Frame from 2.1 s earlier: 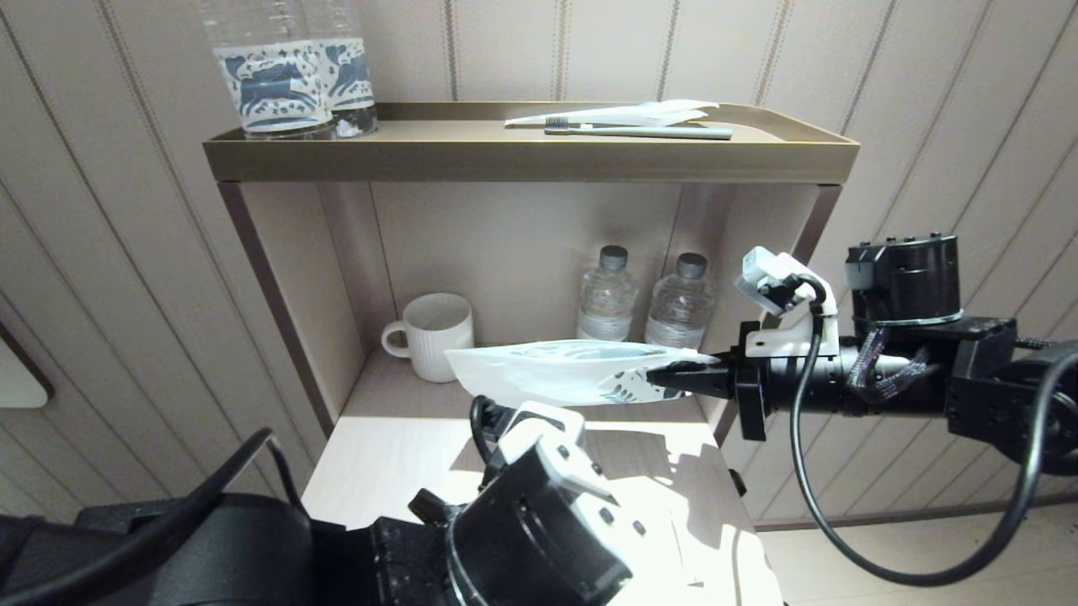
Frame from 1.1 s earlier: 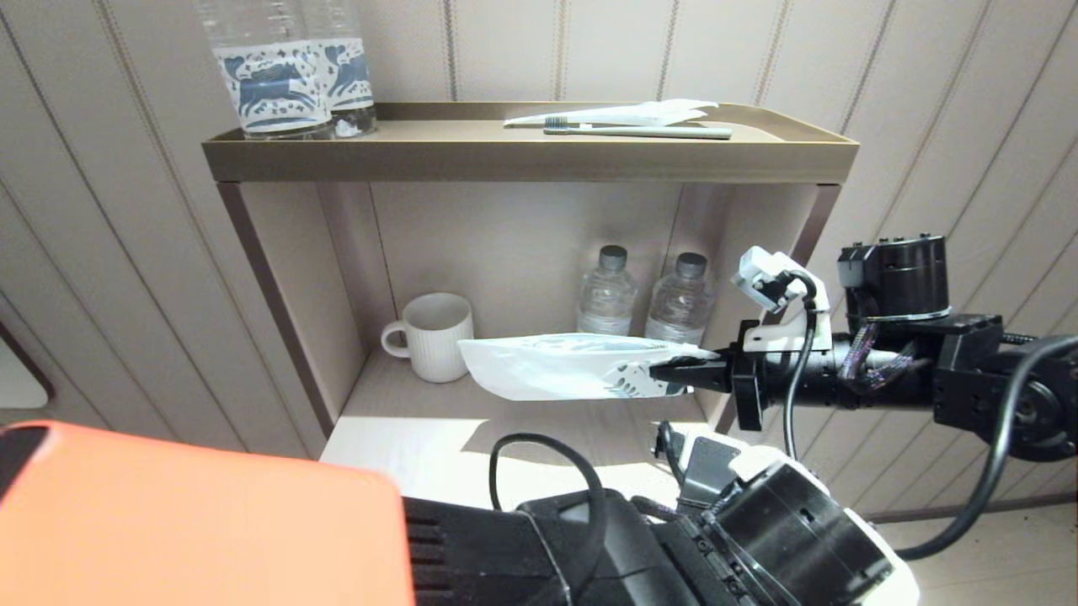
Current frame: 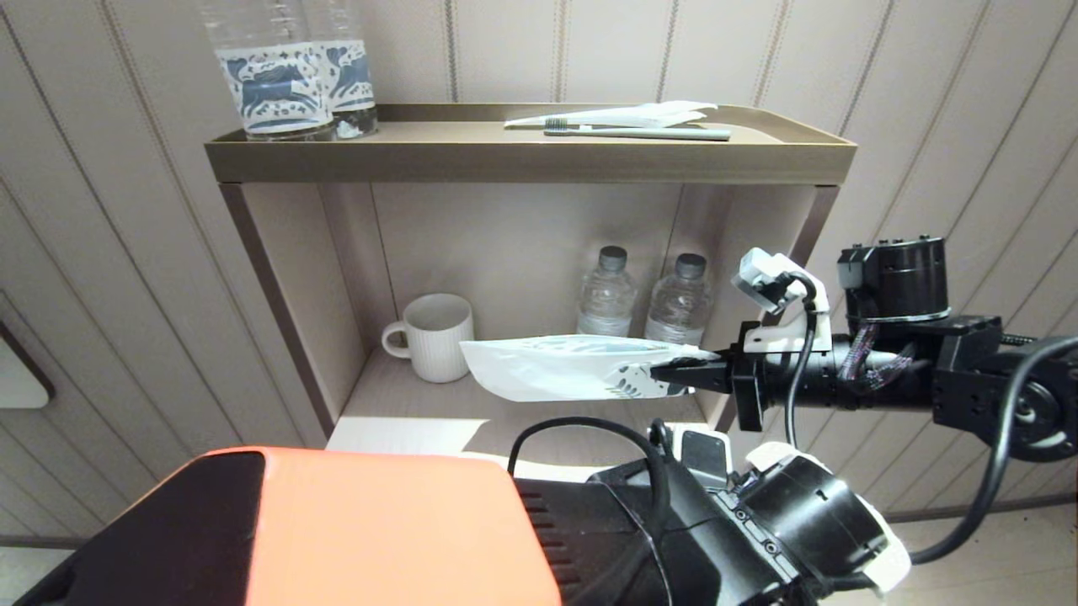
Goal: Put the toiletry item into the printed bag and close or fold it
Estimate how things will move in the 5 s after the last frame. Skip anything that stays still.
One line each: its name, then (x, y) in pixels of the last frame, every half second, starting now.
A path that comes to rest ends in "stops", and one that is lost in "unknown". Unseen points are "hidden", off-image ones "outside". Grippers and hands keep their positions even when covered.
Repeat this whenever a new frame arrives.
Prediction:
white bag with blue print: (584, 367) (584, 369) (584, 369) (584, 369) (584, 370) hidden hidden (569, 407) (573, 414) (577, 421) (579, 427)
robot's left gripper: (662, 564) (661, 551) (658, 551) (653, 549) (646, 499) (601, 355) (599, 347) (603, 378) (552, 352) (535, 400) (537, 407)
robot's right gripper: (678, 370) (678, 371) (678, 370) (678, 371) (672, 378) (663, 396) (661, 399) (660, 399) (661, 411) (665, 415) (667, 419)

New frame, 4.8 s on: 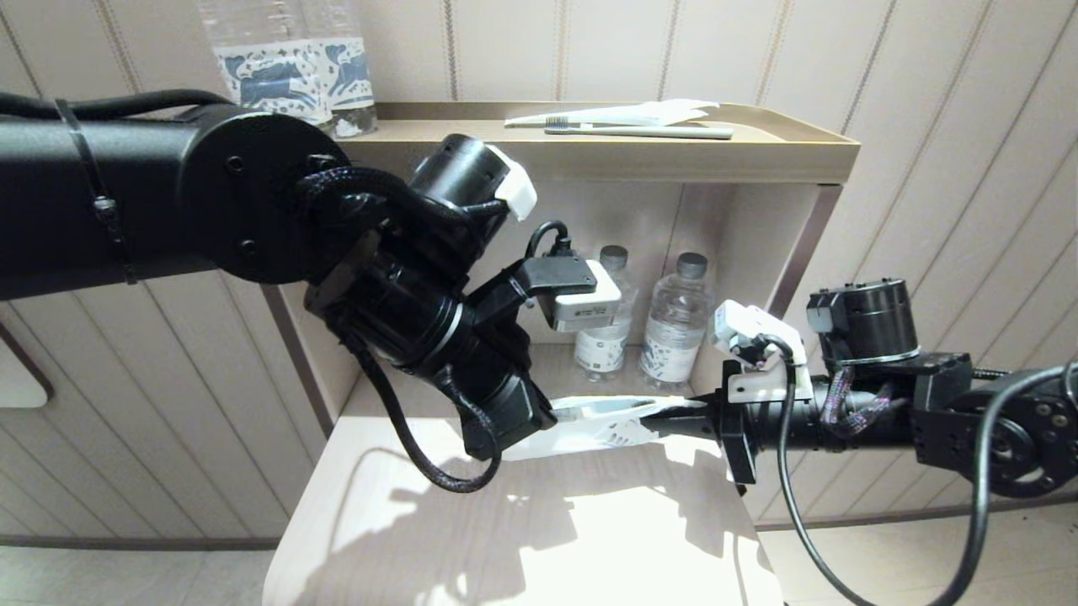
robot's left gripper: (538, 407) (530, 405) (526, 423) (527, 429) (542, 411) (558, 412) (561, 393) (594, 387) (643, 383) (664, 382) (667, 394)

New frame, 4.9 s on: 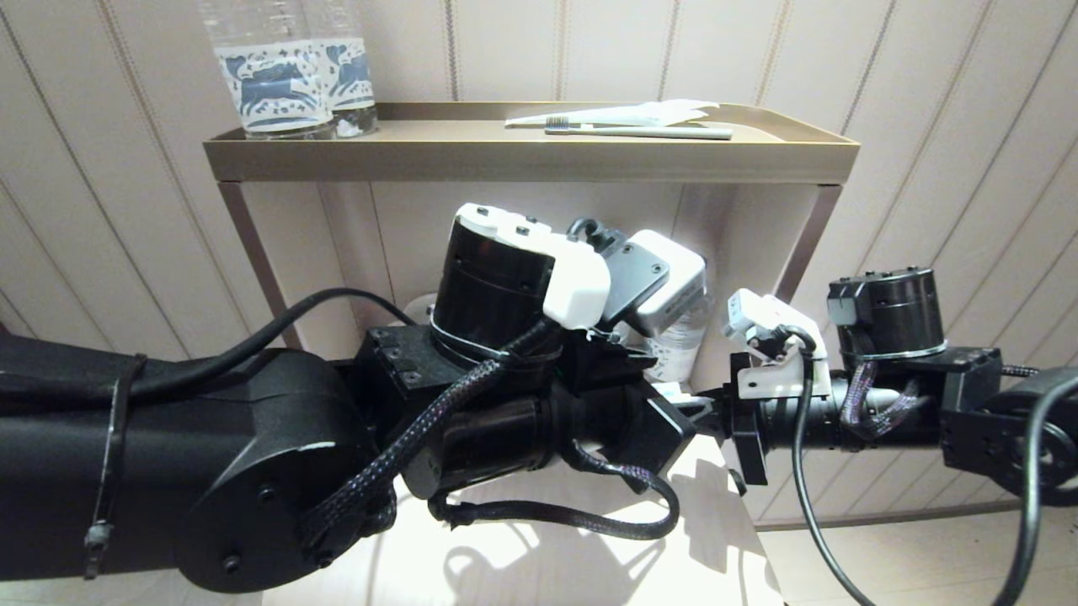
white bag with blue print: (576, 424) (570, 432) (565, 439) (560, 446) (558, 448) (556, 451) (555, 451) (564, 441) (584, 422) (593, 435) (598, 443)
robot's left gripper: (667, 390) (656, 431) (642, 413) (652, 401) (640, 398) (628, 385) (631, 384) (631, 385) (633, 382) (609, 351) (525, 339)
robot's right gripper: (670, 413) (665, 420) (661, 425) (654, 430) (653, 430) (653, 433) (652, 435) (651, 435) (651, 435) (650, 447) (679, 451)

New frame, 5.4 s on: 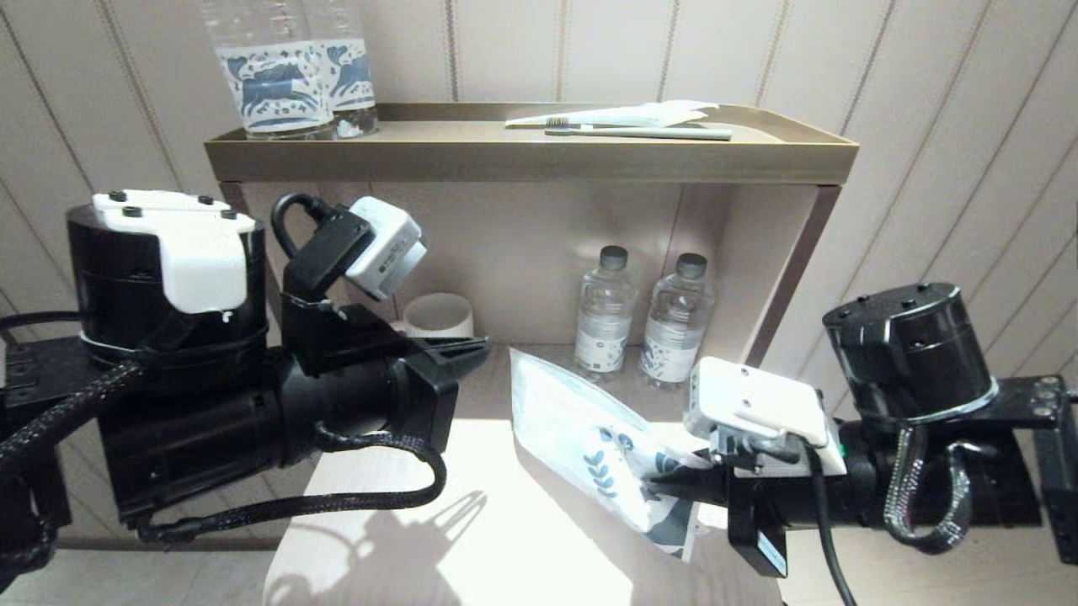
white bag with blue print: (601, 449) (592, 435) (569, 450) (561, 430) (545, 426) (532, 435) (519, 443) (511, 450) (508, 456) stops
robot's left gripper: (468, 358) (452, 362) (456, 350) (458, 352) (461, 352) (500, 363) (533, 419) (558, 420) (561, 434) (566, 427) (571, 432)
robot's right gripper: (670, 476) (666, 454) (662, 448) (652, 409) (628, 417) (616, 433) (604, 433) (598, 436) (594, 442) stops

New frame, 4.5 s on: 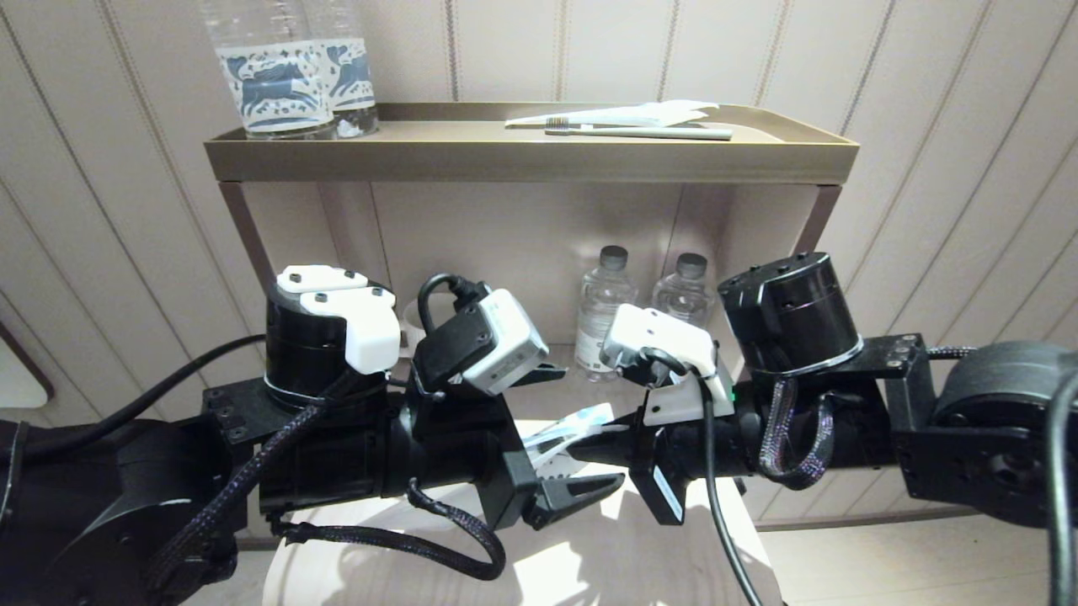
robot's left gripper: (566, 427) (572, 431) (578, 450) (583, 457) (534, 443) (485, 484) (454, 504) (404, 528) (372, 550) (368, 551) (370, 536)
robot's right gripper: (591, 445) (591, 444) (592, 444) (595, 445) (604, 444) (610, 444) (618, 439) (622, 433) stops

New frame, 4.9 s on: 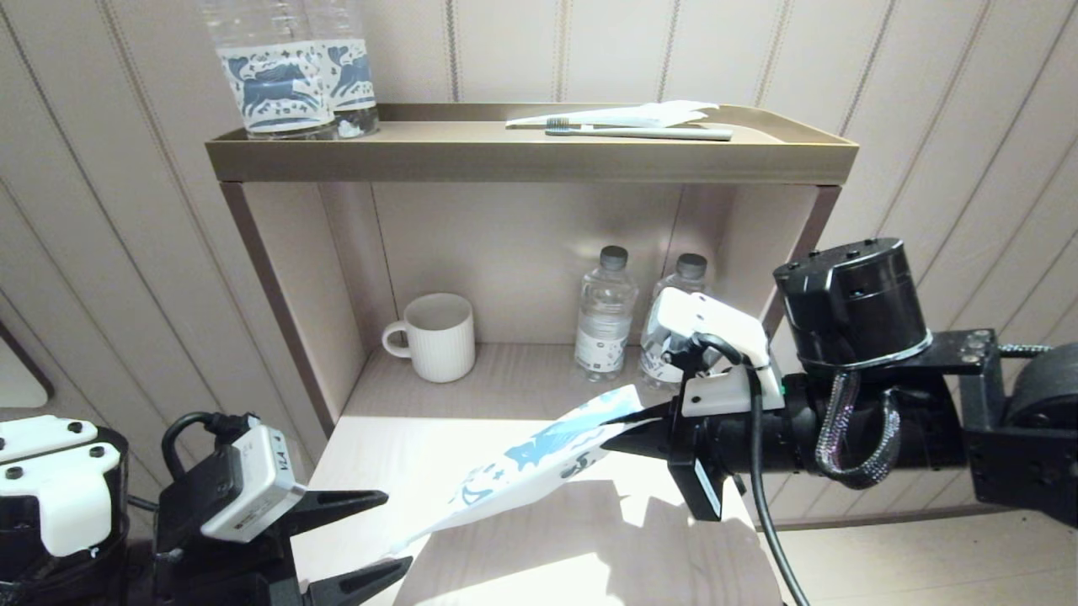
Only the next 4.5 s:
white bag with blue print: (526, 460) (517, 448) (514, 443) (539, 477) stops
robot's left gripper: (371, 539) (312, 503) (300, 511) (297, 512) (183, 549) outside outside outside outside outside
robot's right gripper: (621, 433) (618, 408) (623, 399) (643, 401) (759, 424) outside outside outside outside outside

